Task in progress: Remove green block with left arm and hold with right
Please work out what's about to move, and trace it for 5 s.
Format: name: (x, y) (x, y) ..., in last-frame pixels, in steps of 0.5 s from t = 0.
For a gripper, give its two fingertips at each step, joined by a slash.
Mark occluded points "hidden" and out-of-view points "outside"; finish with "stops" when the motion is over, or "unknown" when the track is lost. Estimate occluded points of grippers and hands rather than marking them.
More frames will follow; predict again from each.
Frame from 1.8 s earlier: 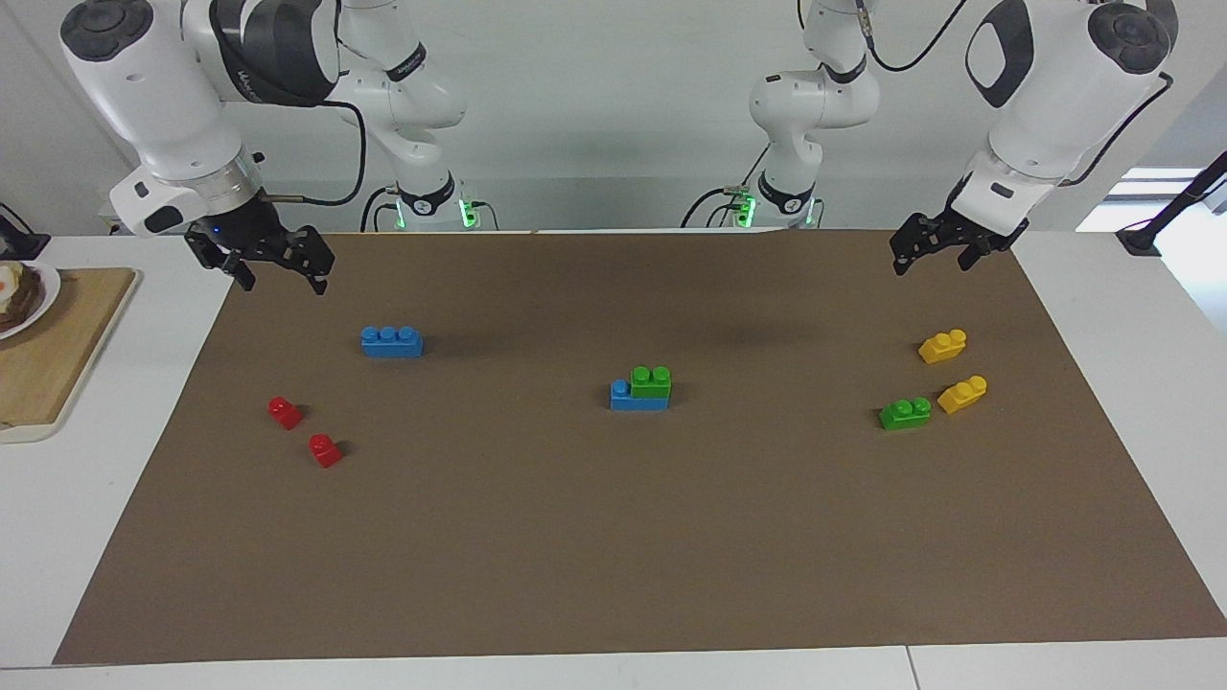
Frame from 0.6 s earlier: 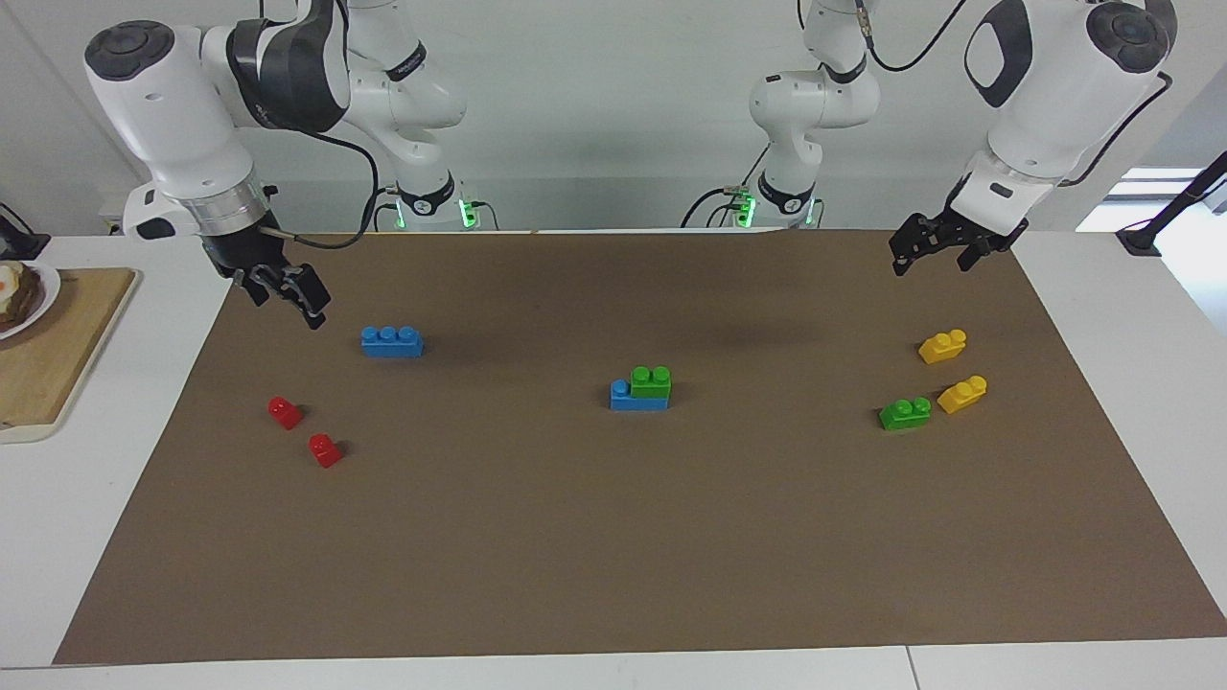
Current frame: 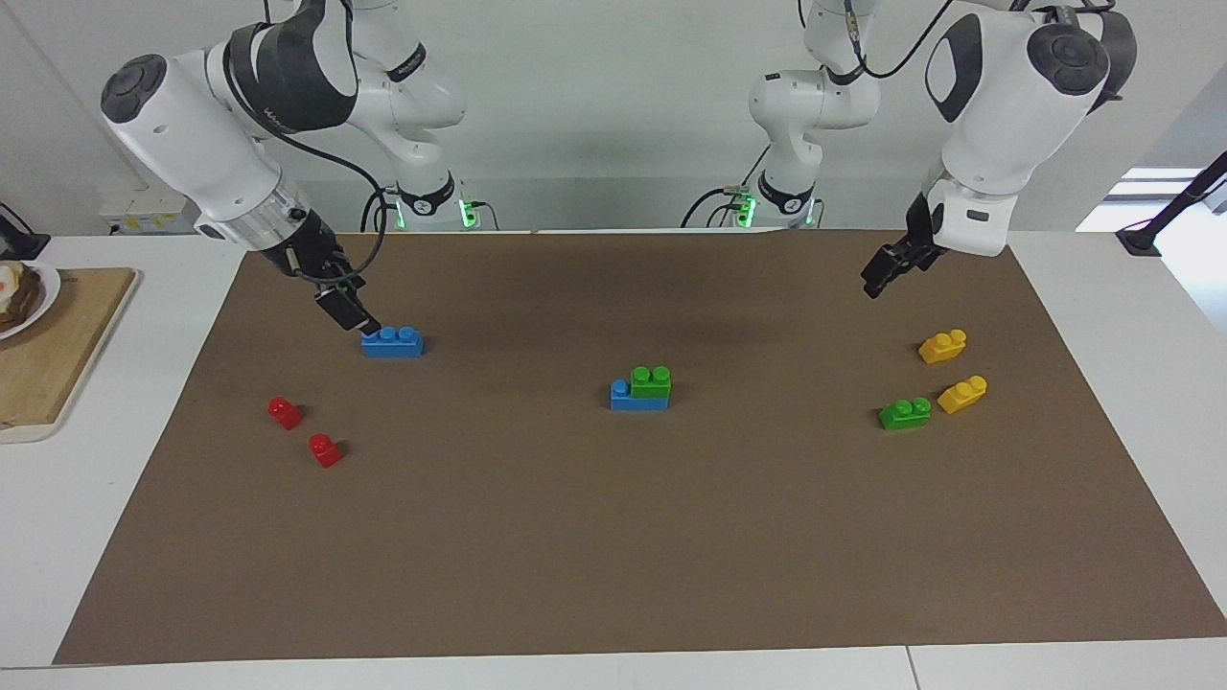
robot's left gripper: (874, 293)/(919, 267) (819, 327)/(842, 284) (788, 366)/(786, 316) (703, 377)/(695, 328) (683, 388)/(671, 340) (667, 394)/(657, 347) (667, 396)/(657, 349) (666, 398)/(654, 352) stops
robot's right gripper: (363, 289)/(376, 330) (448, 305)/(447, 356) (516, 319)/(505, 370) (532, 330)/(532, 379) (545, 344)/(547, 391) (570, 354)/(575, 400) (587, 364)/(592, 411) (608, 371)/(614, 416) (617, 368)/(622, 412) stops

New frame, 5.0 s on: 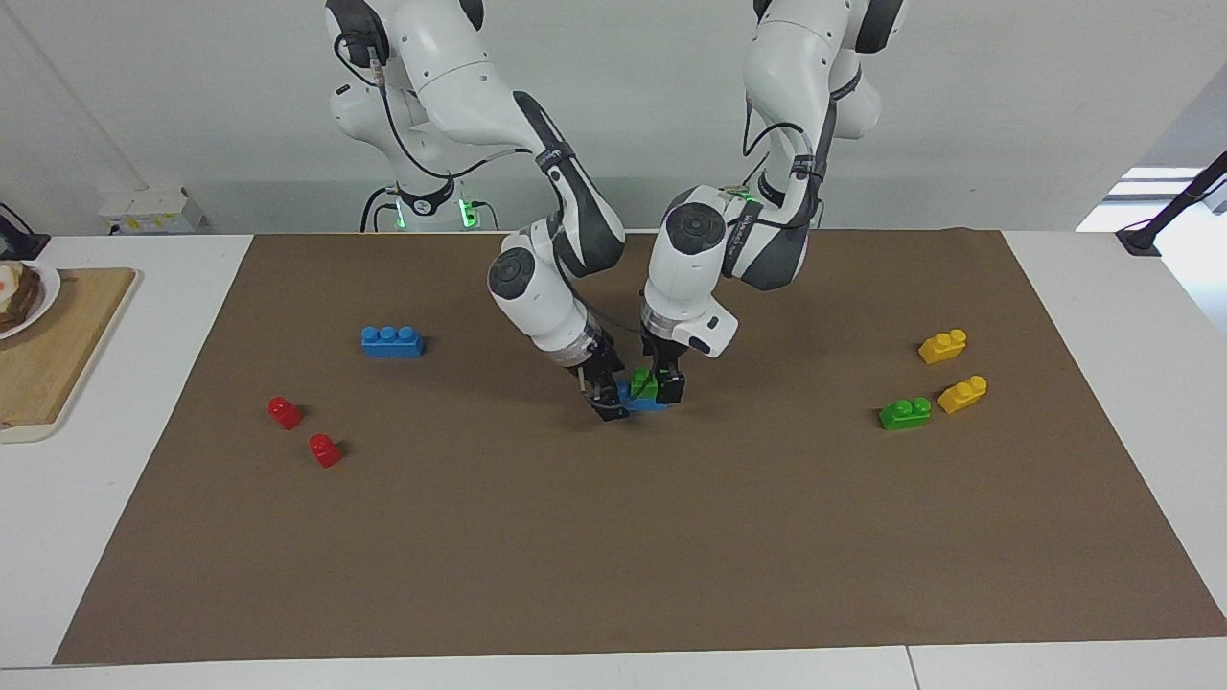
green block: (652, 381) (652, 381) (652, 381) (652, 380) (653, 375) (685, 350) (764, 318) (835, 306) (869, 315) (871, 328) (872, 339)
long blue block: (638, 395) (638, 395) (638, 395) (637, 396) (638, 395) (637, 397) (608, 398) (520, 396) (428, 390) (402, 390) (401, 394)
robot's left gripper: (662, 401)/(649, 357) (657, 399)/(644, 355) (655, 398)/(643, 354) (655, 397)/(645, 358) (658, 391)/(653, 374) (691, 363)/(690, 345) (753, 329)/(759, 313) (841, 315)/(857, 306) (861, 318)/(879, 314) (863, 344)/(880, 341) (866, 356)/(883, 353)
robot's right gripper: (621, 373)/(625, 416) (622, 382)/(624, 412) (624, 391)/(624, 407) (623, 394)/(623, 410) (625, 392)/(625, 408) (622, 395)/(622, 411) (619, 394)/(618, 411) (497, 395)/(495, 414) (400, 389)/(398, 407) (387, 391)/(383, 408) (387, 397)/(383, 415)

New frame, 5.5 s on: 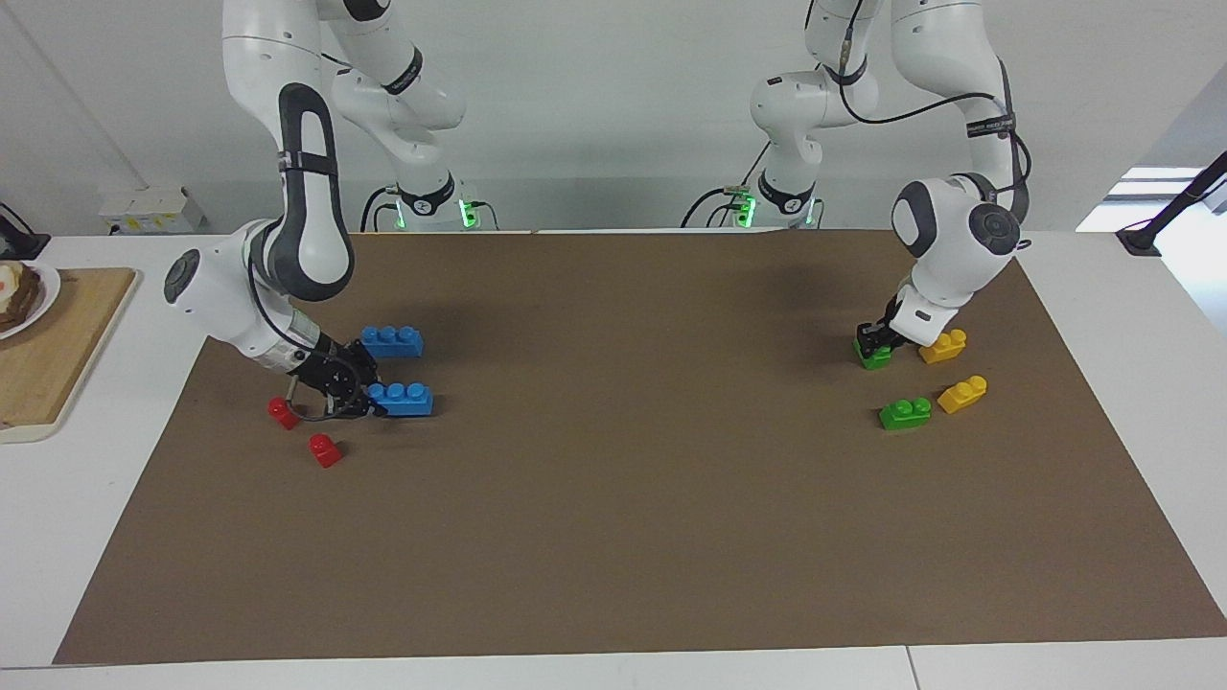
robot's left gripper: (866, 355)/(884, 352) (857, 355)/(900, 347) (885, 330)/(934, 323) (902, 292)/(954, 285) (915, 270)/(971, 263) (919, 285)/(976, 280) stops
robot's right gripper: (388, 397)/(385, 414) (390, 396)/(387, 412) (386, 397)/(385, 413) (379, 386)/(377, 424) (346, 360)/(343, 404) (279, 329)/(292, 367) (244, 289)/(293, 305) (236, 271)/(299, 280) (241, 265)/(308, 271) stops

